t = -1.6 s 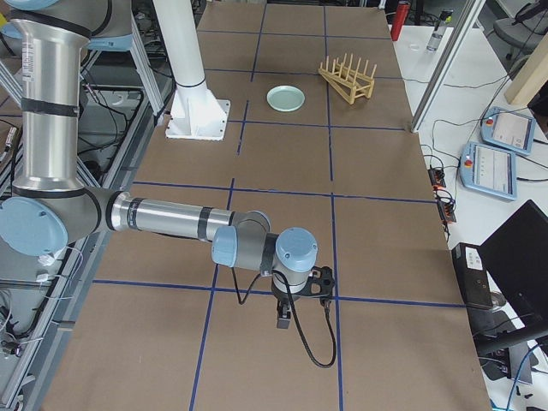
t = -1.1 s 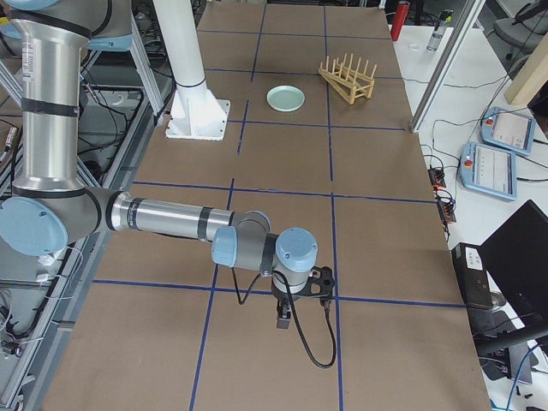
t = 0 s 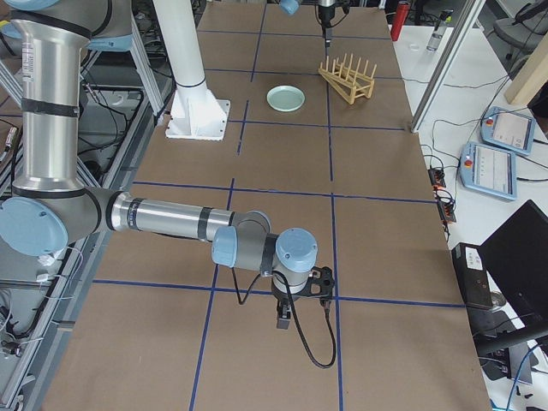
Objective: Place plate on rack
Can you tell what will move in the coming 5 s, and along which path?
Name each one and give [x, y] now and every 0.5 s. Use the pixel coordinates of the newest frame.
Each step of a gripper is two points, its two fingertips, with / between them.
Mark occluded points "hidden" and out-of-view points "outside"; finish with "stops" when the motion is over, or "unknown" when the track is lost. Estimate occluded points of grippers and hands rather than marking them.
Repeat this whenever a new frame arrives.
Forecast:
pale green plate: [285, 98] [285, 98] [285, 98] [285, 98] [285, 98] [286, 98] [294, 90] [302, 83] [319, 69] [351, 46] [382, 23]
robot's left gripper: [323, 42]/[325, 51] [311, 70]/[317, 81] [298, 97]/[304, 109] [292, 103]/[296, 116] [291, 108]/[294, 115] [291, 110]/[293, 113] [292, 111]/[292, 111] [297, 99]/[297, 99] [323, 64]/[323, 65] [356, 28]/[356, 28] [385, 13]/[386, 13]

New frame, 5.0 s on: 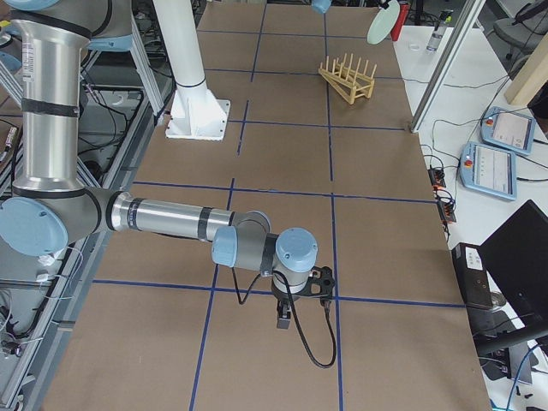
pale green plate: [384, 21] [377, 33] [370, 44] [362, 53] [360, 60] stops
robot's left gripper: [385, 14]/[385, 13] [373, 32]/[373, 31] [369, 36]/[369, 36] [361, 46]/[361, 46] [358, 53]/[358, 53] [358, 55]/[358, 55] [356, 55]/[359, 50] [350, 49]/[355, 49] [339, 29]/[339, 37] [330, 2]/[325, 11] outside

